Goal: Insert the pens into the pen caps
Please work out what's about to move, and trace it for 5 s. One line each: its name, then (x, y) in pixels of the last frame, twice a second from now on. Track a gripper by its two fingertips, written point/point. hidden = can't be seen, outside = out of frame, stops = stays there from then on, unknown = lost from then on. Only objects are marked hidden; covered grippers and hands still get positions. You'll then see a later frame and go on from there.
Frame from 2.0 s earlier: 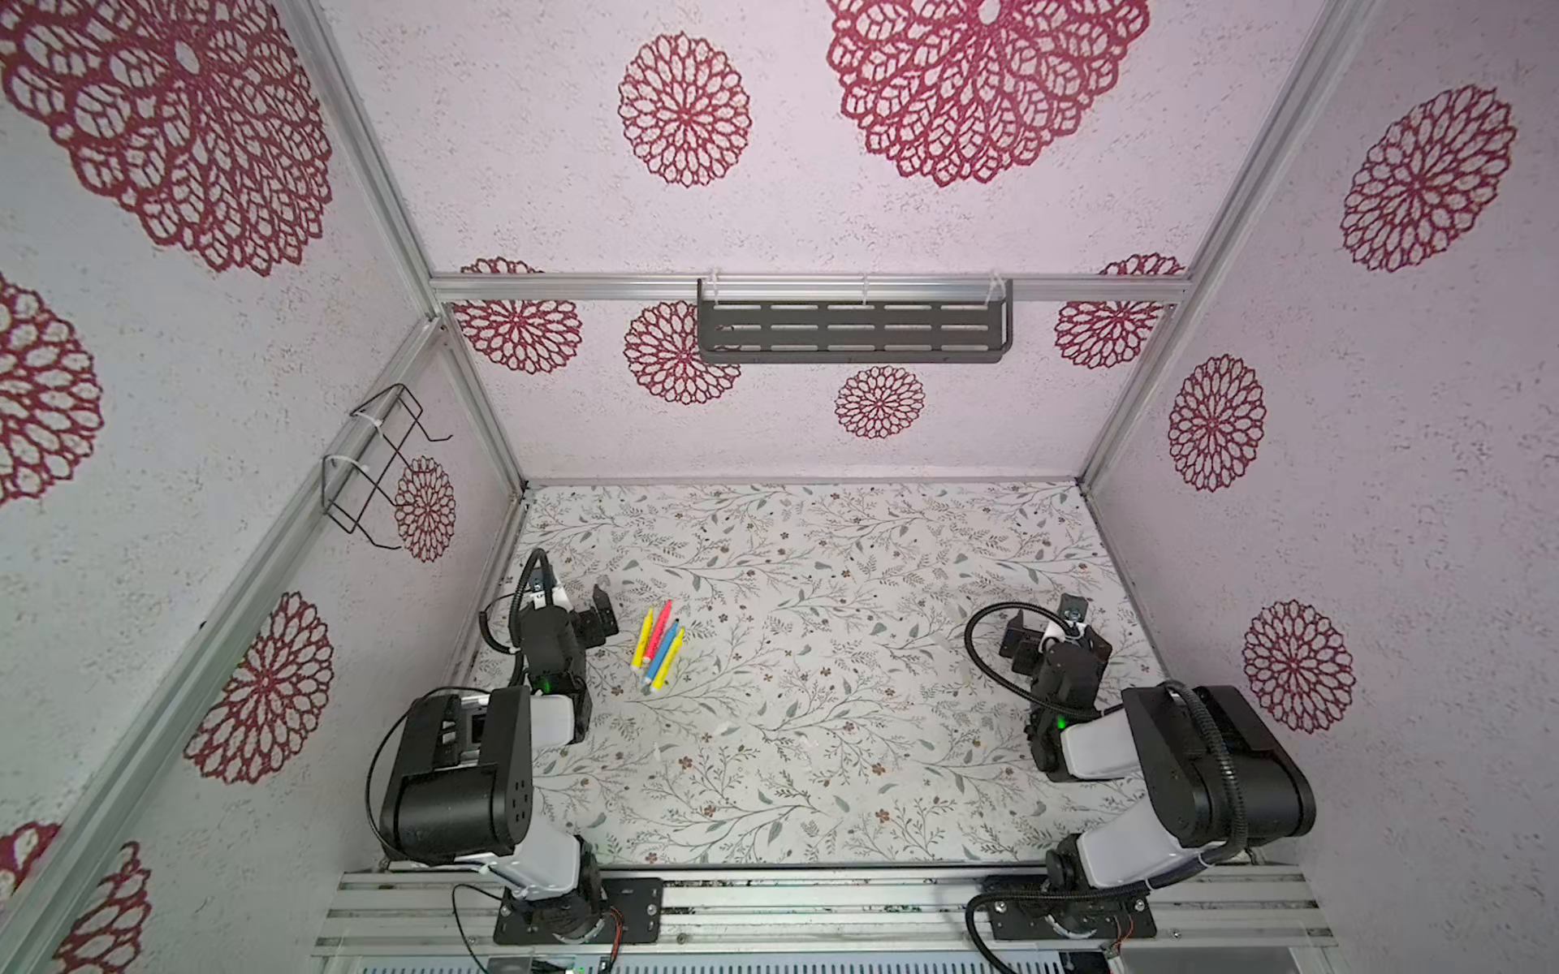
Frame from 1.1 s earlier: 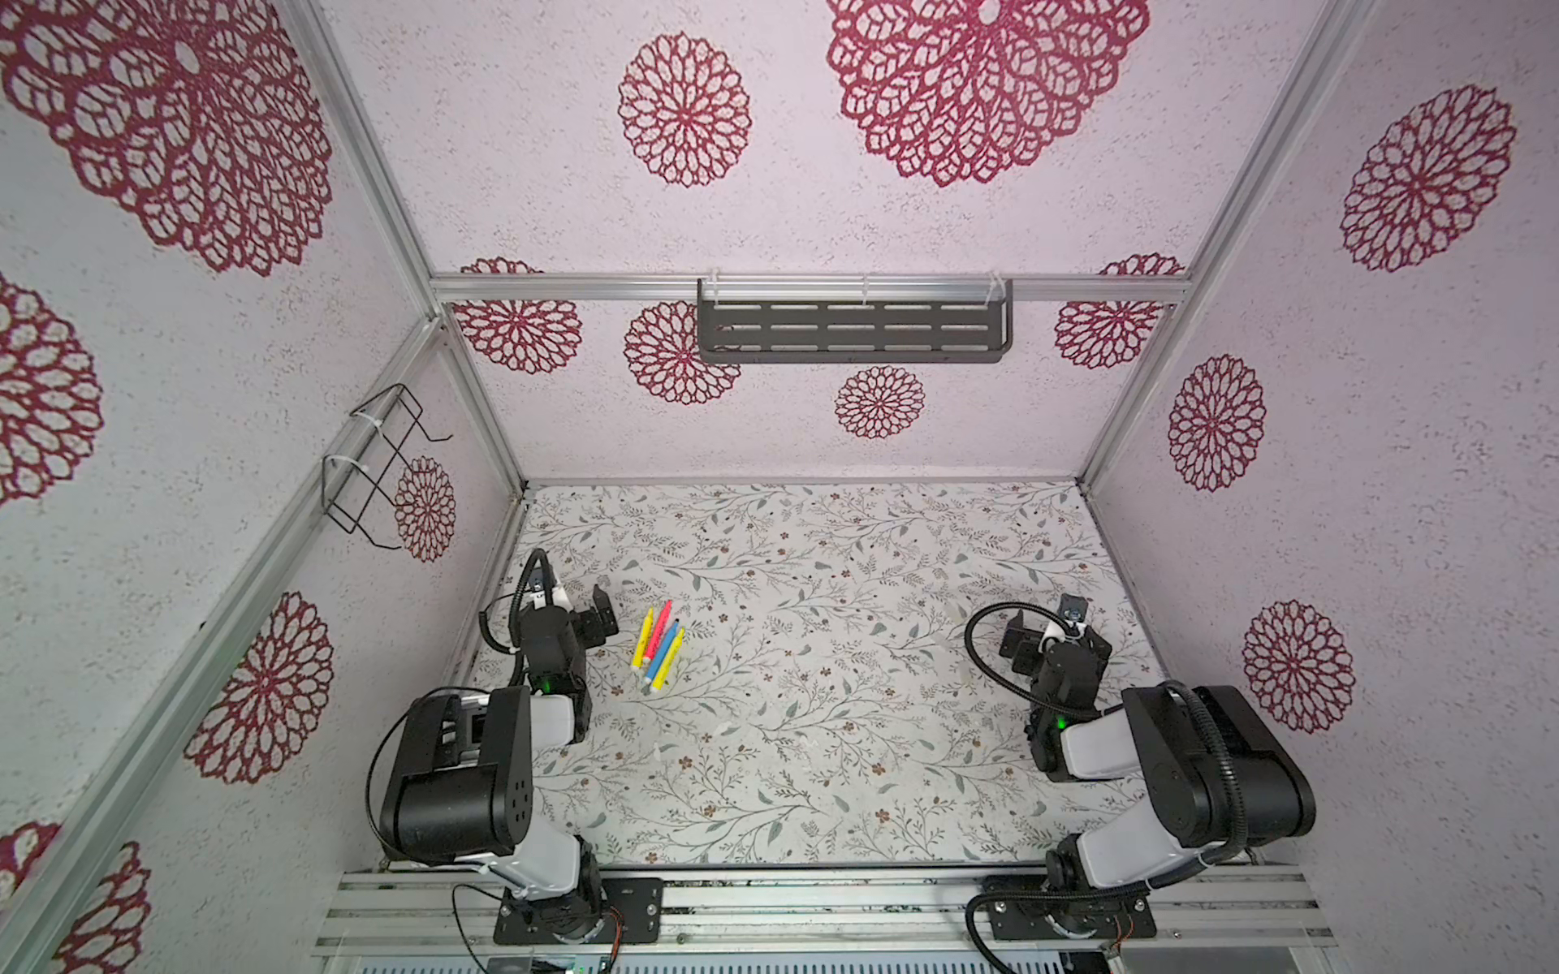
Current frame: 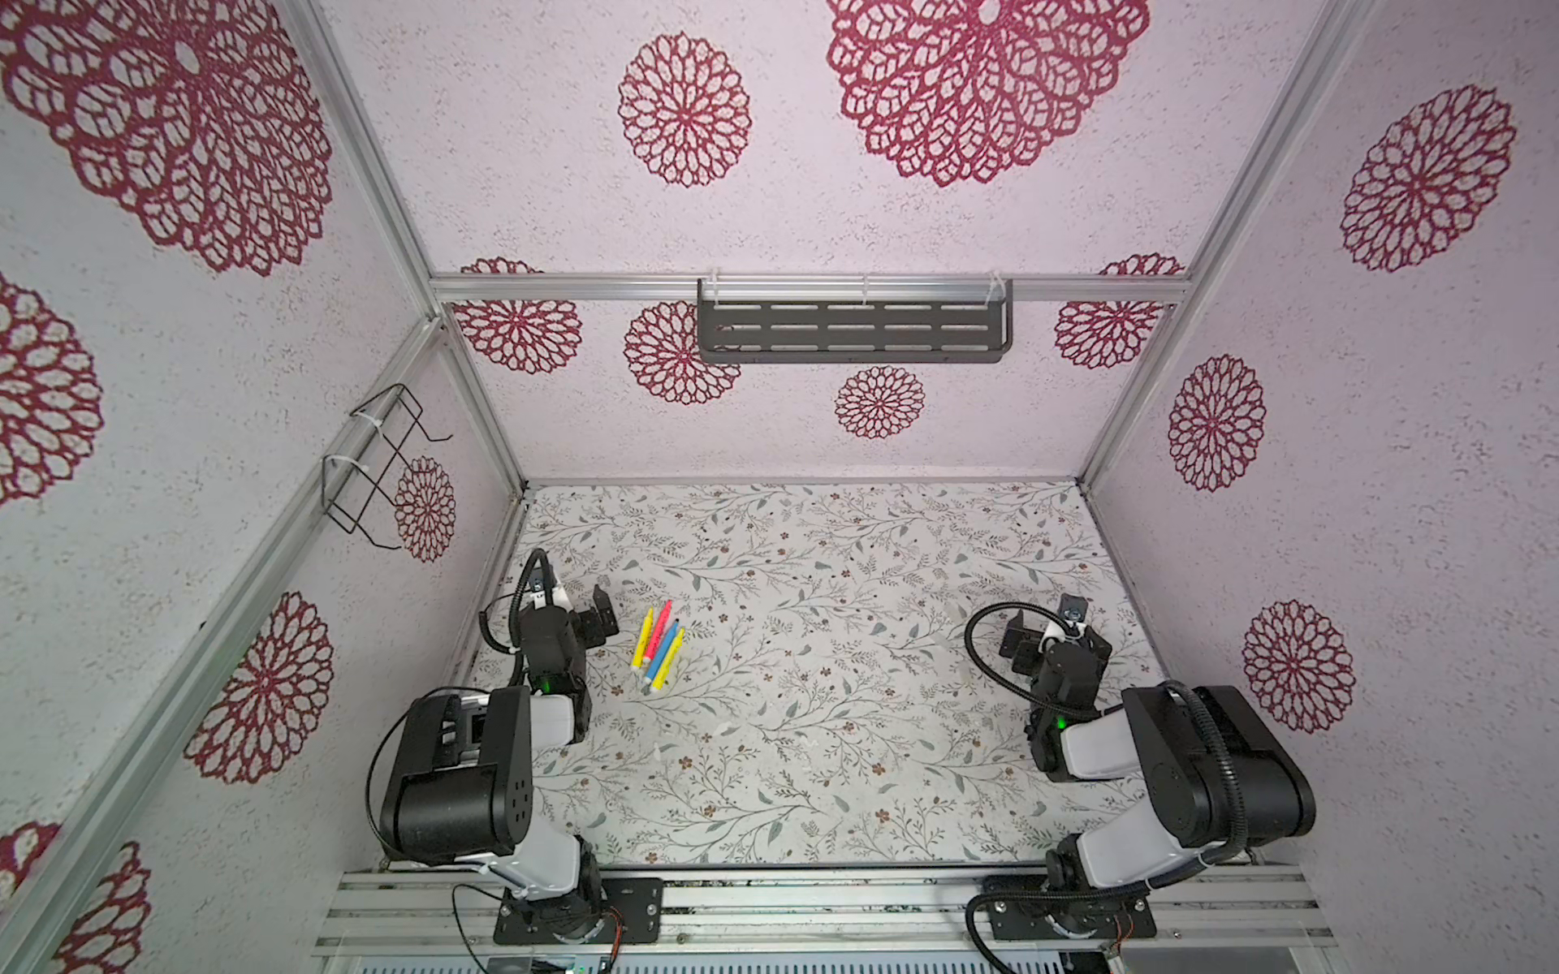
robot's left gripper: (537, 605)/(596, 590) (534, 607)/(594, 591) (520, 583)/(581, 550) (629, 612)/(683, 598) (645, 651)/(693, 640) (651, 662)/(697, 652) (657, 669)/(700, 661) (655, 661)/(694, 654) (660, 662)/(696, 656) (665, 669)/(695, 665) (682, 670)/(692, 669)
robot's right gripper: (1022, 614)/(1085, 629) (1022, 614)/(1085, 629) (1042, 573)/(1105, 597) (981, 619)/(1032, 642) (953, 661)/(1009, 679) (964, 679)/(1023, 701) (952, 682)/(1008, 701) stops

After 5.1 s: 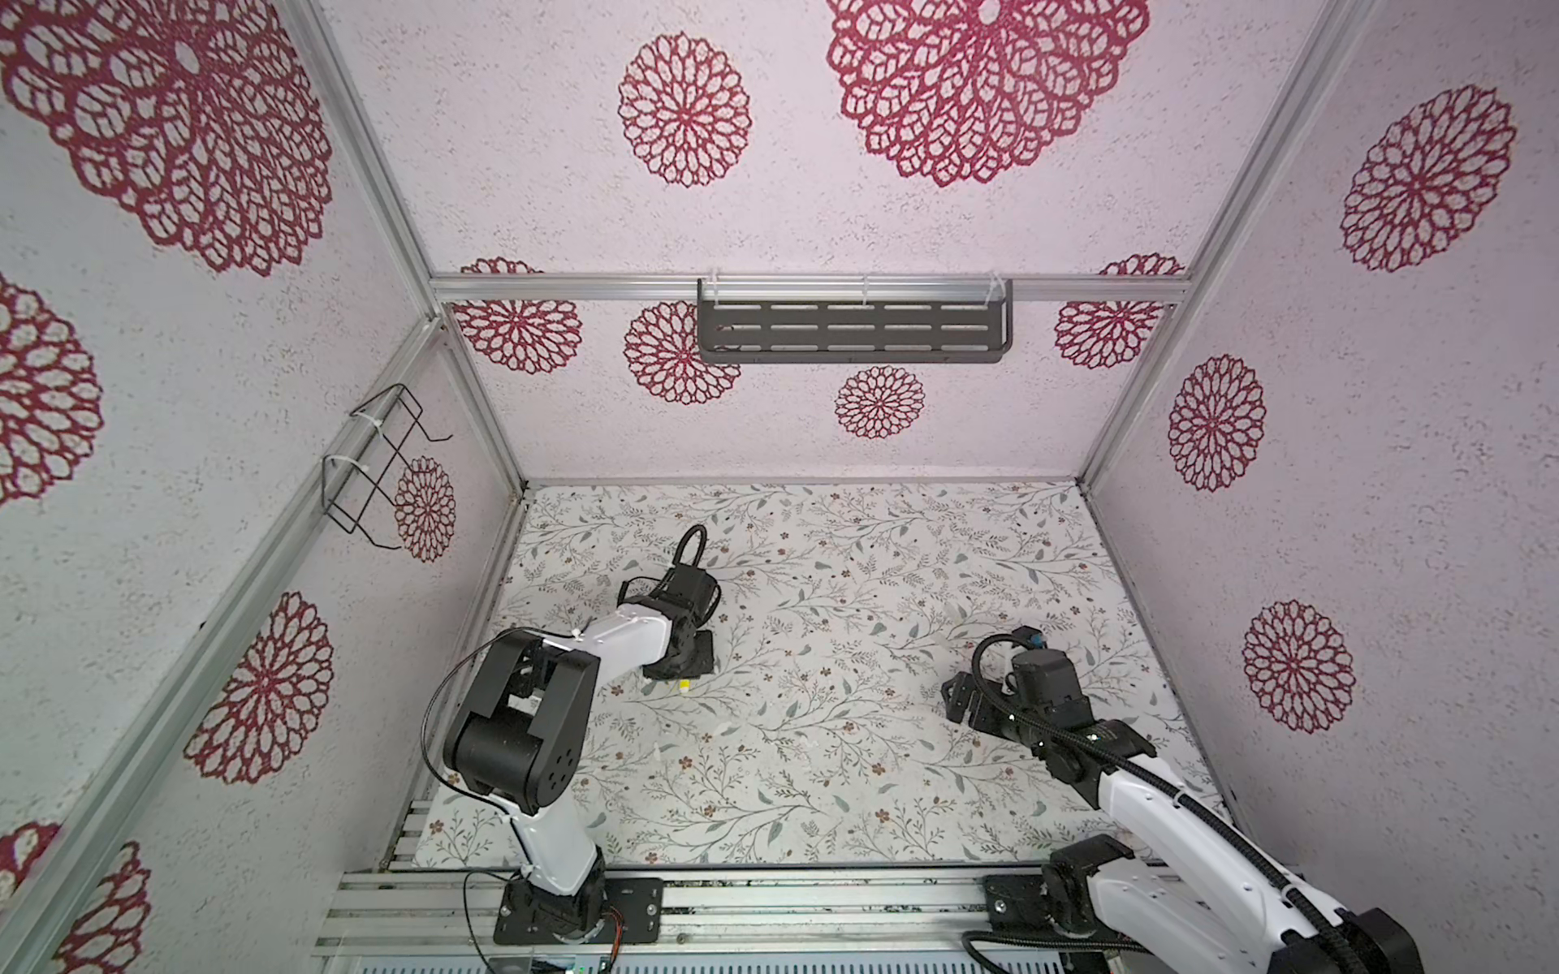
yellow highlighter pen: (687, 660) (712, 659) (754, 658) (787, 663) (808, 667) stops
robot's left gripper: (683, 670)/(692, 669) (700, 684)/(709, 684) (746, 677)/(755, 678) (788, 671)/(797, 674) (805, 675)/(813, 678) (810, 676)/(818, 680) (812, 677)/(821, 681) (814, 680)/(823, 684) (813, 683)/(838, 697) (828, 697)/(839, 703) (820, 690)/(827, 694)
robot's right gripper: (944, 689)/(999, 707) (947, 690)/(1002, 708) (919, 681)/(962, 693) (865, 672)/(887, 671) (817, 653)/(834, 648) (804, 659)/(817, 655) (806, 657)/(813, 655) (808, 656)/(813, 655) (815, 654)/(820, 652) (816, 654)/(821, 652) (813, 654)/(836, 645)

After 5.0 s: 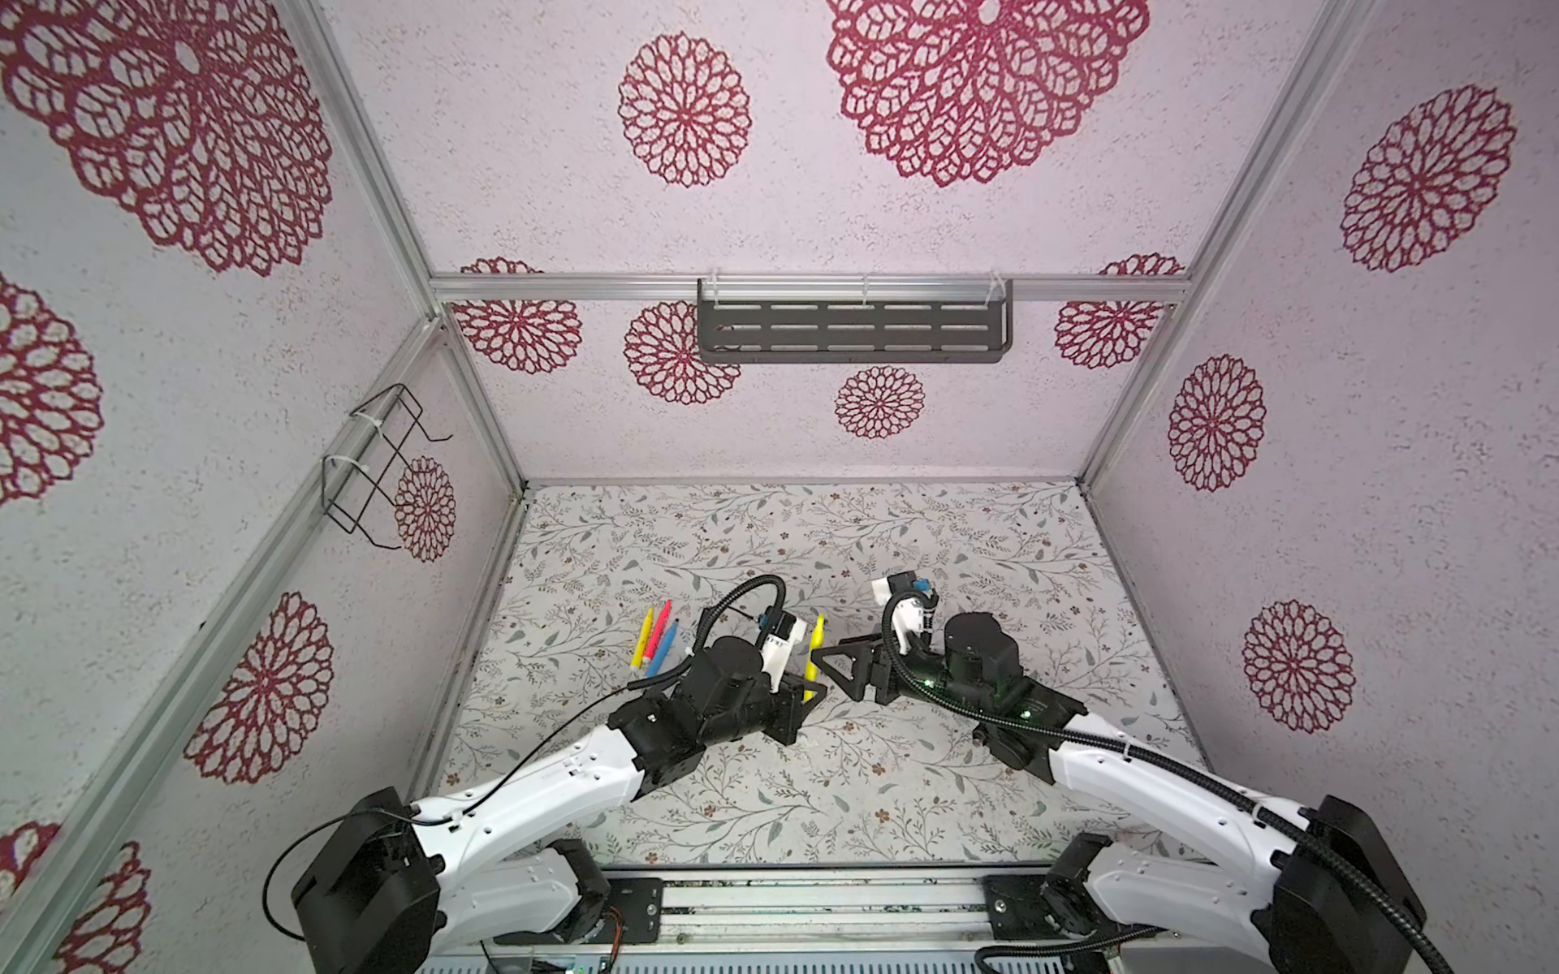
yellow highlighter pen: (814, 660) (792, 666) (771, 672) (760, 674) (758, 677) (758, 677) (758, 677) (761, 678) (794, 681) (840, 685) (857, 687)
robot's left gripper: (817, 689)/(825, 693) (781, 680)/(789, 682) (767, 702)/(776, 704) (764, 704)/(772, 707) (763, 706)/(771, 709) (763, 707)/(771, 709) (763, 707)/(771, 709) (763, 707)/(771, 710) (791, 713)/(800, 716) (856, 716)/(864, 722) (878, 719)/(886, 725)
robot's right gripper: (813, 654)/(839, 645) (896, 606)/(948, 616) (949, 641)/(1003, 653) (955, 643)/(1001, 651) (953, 661)/(985, 663) (951, 664)/(975, 665) (953, 668)/(971, 668) (958, 670)/(967, 670) (941, 620)/(949, 620) (905, 601)/(911, 601) (886, 600)/(892, 599)

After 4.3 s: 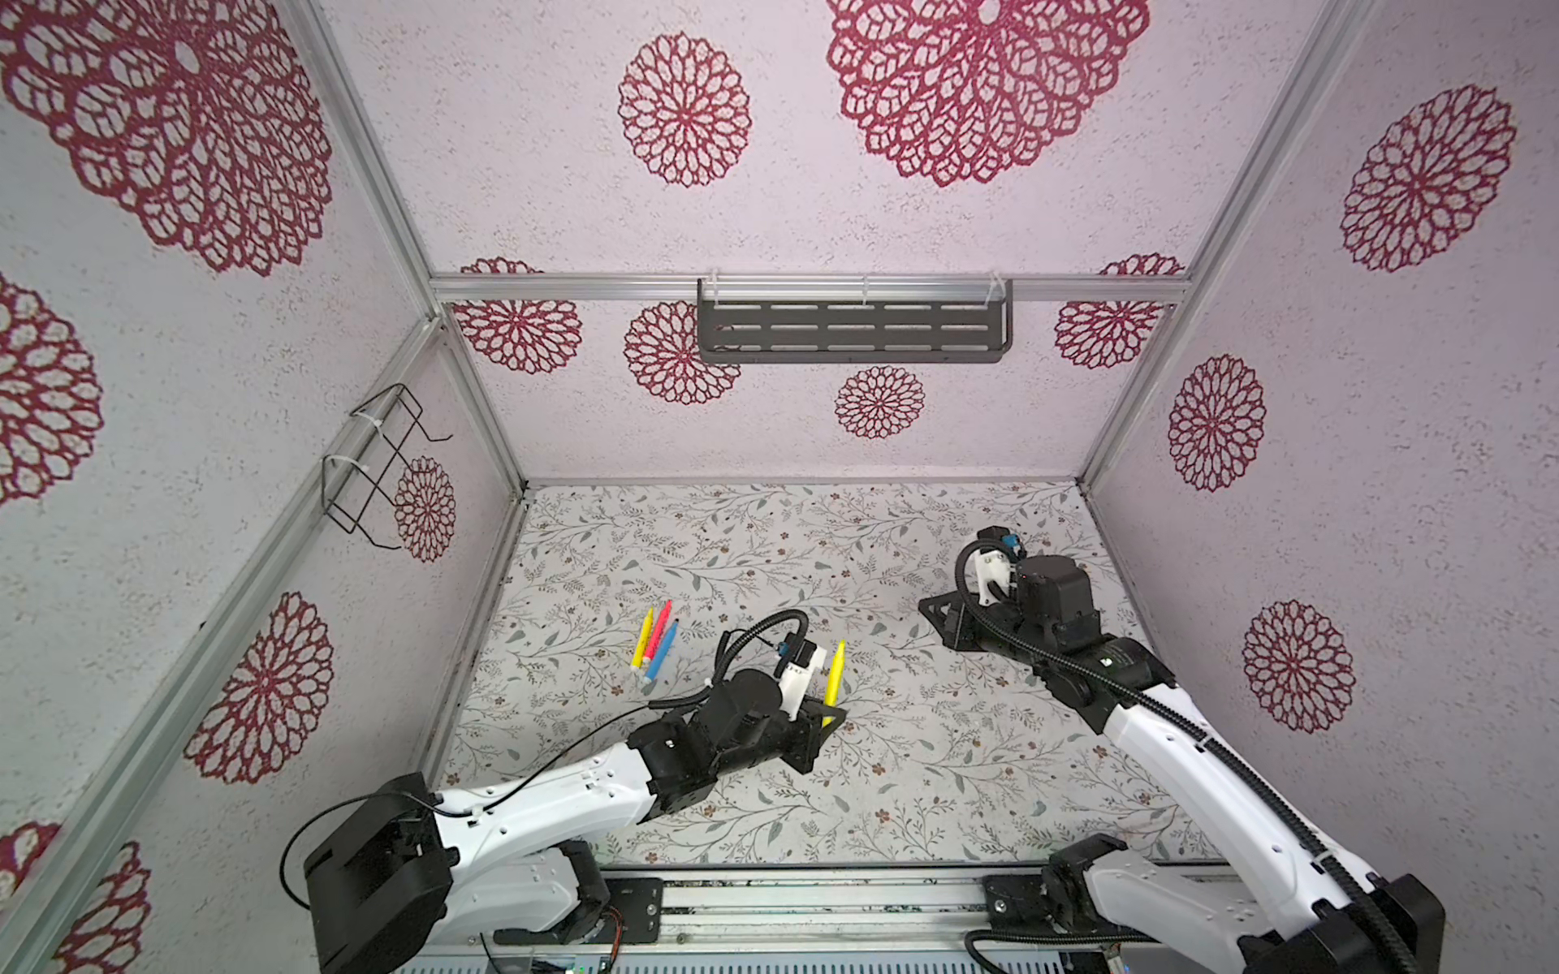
yellow highlighter pen: (833, 684) (850, 686) (867, 688) stops
clear pen cap: (923, 606) (910, 610) (897, 614) (889, 616) (888, 616) (887, 616) (885, 620) (883, 626) (882, 633) stops
robot's left gripper: (835, 712)/(843, 716) (877, 721)/(884, 727) stops
robot's right gripper: (921, 606)/(928, 606) (891, 592)/(897, 591) (886, 610)/(891, 609) (887, 620)/(892, 618) (889, 626)/(894, 624) (883, 615)/(887, 613) (883, 617)/(888, 615) (880, 622)/(885, 620) (877, 632)/(881, 630) stops

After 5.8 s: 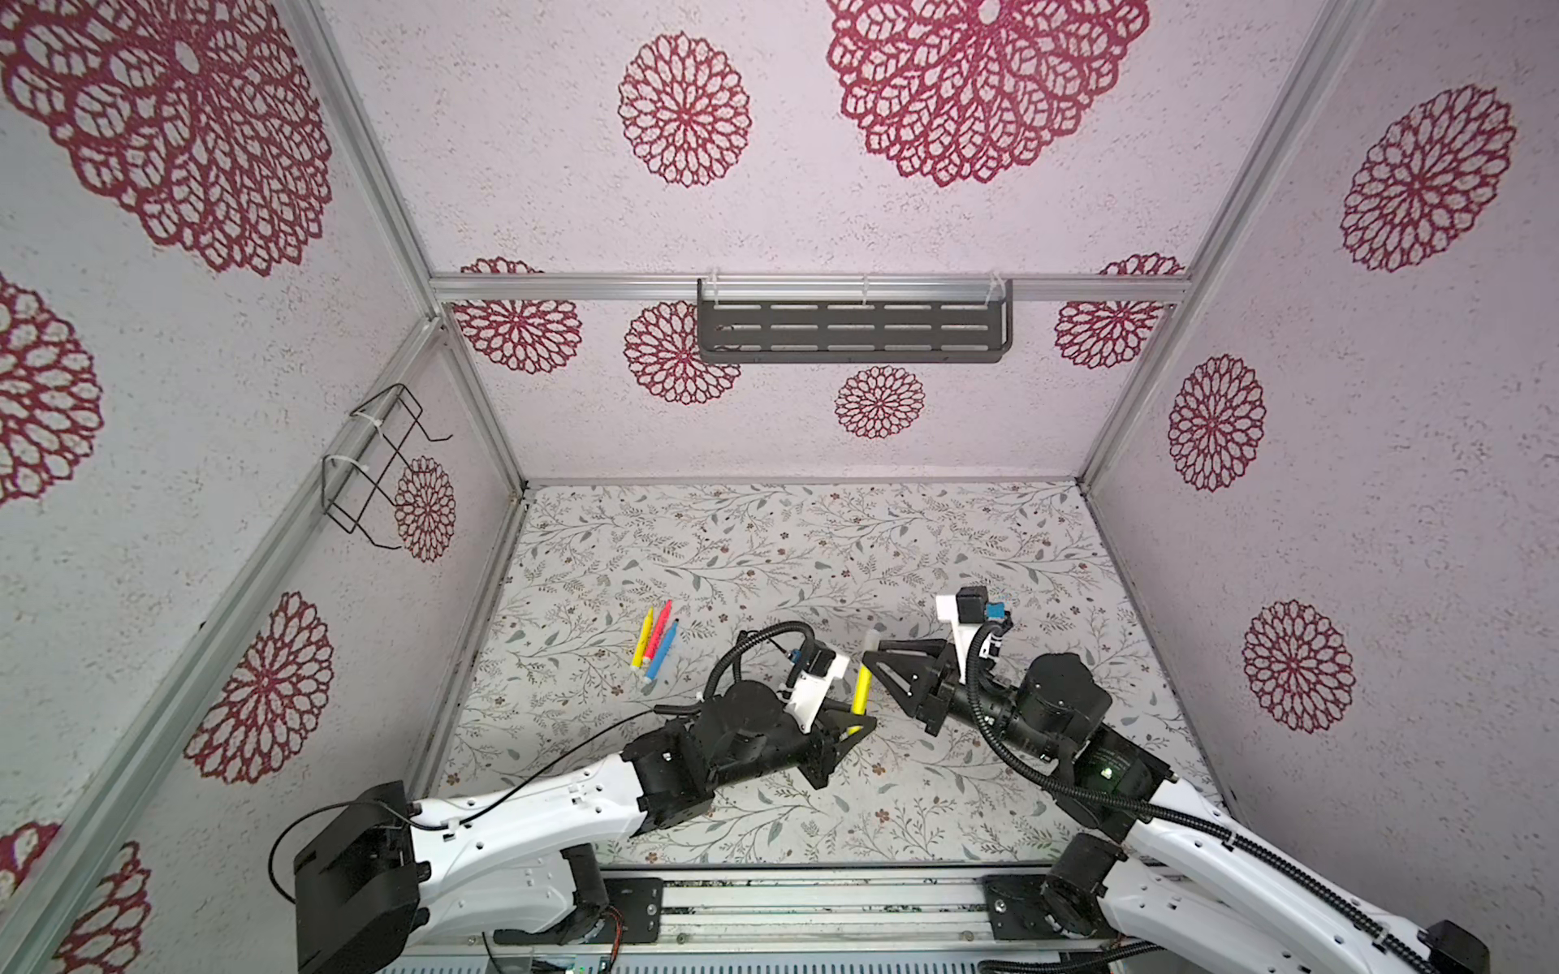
yellow highlighter pen: (860, 694) (859, 694) (858, 694) (857, 694) (857, 694) (857, 694) (857, 695) (857, 703) (857, 713) (857, 723) (850, 726)
robot's left gripper: (866, 716)/(873, 722) (864, 700)/(871, 707) (868, 708)/(873, 716) (869, 716)/(874, 724) (869, 719)/(875, 727) (869, 719)/(875, 728) (869, 722)/(875, 731) (867, 722)/(872, 730) (869, 735)/(874, 744) (867, 745)/(871, 754) (859, 746)/(863, 756)
robot's right gripper: (863, 657)/(871, 647) (873, 674)/(885, 644) (862, 628)/(882, 598) (853, 630)/(864, 613) (850, 651)/(856, 636) (856, 664)/(868, 632) (838, 624)/(854, 600) (835, 632)/(839, 625) (838, 650)/(841, 642) (837, 660)/(839, 651) (829, 667)/(830, 657)

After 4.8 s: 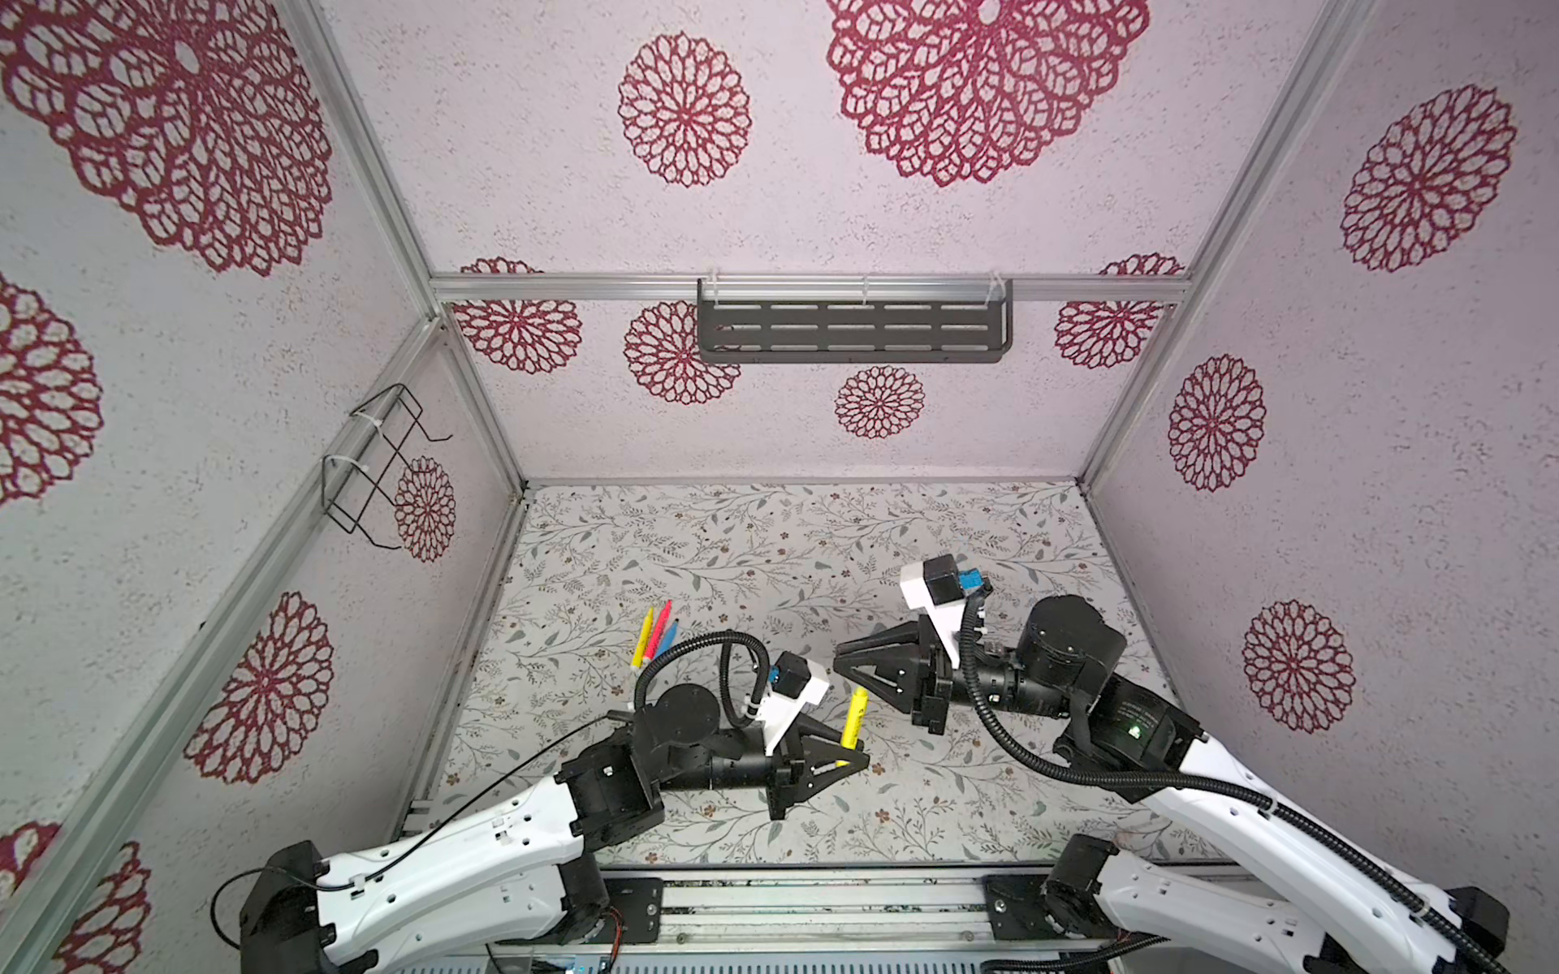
yellow highlighter pen: (853, 726) (845, 726) (843, 723) (841, 720) (824, 680) (812, 654) (821, 659) (823, 658) (860, 628) (921, 606) (994, 599)
clear pen cap: (865, 674) (860, 674) (860, 674) (858, 671) (831, 630) (813, 607) (824, 615) (826, 614) (871, 581) hidden hidden
robot's left gripper: (862, 746)/(866, 756) (855, 748)/(859, 758) (848, 745)/(851, 755) (845, 745)/(848, 755) (839, 690)/(842, 699) (824, 678)/(830, 686) (836, 686)/(842, 694) (837, 684)/(844, 692) (824, 673)/(863, 711) (778, 663)/(828, 688) (761, 680)/(809, 700)
robot's right gripper: (833, 665)/(834, 656) (821, 671)/(823, 661) (823, 671)/(827, 662) (820, 669)/(824, 660) (809, 723)/(827, 682) (859, 707)/(884, 662) (808, 676)/(830, 648) (810, 667)/(816, 660) (838, 634)/(846, 628) (912, 601)/(921, 599) (983, 593)/(993, 594)

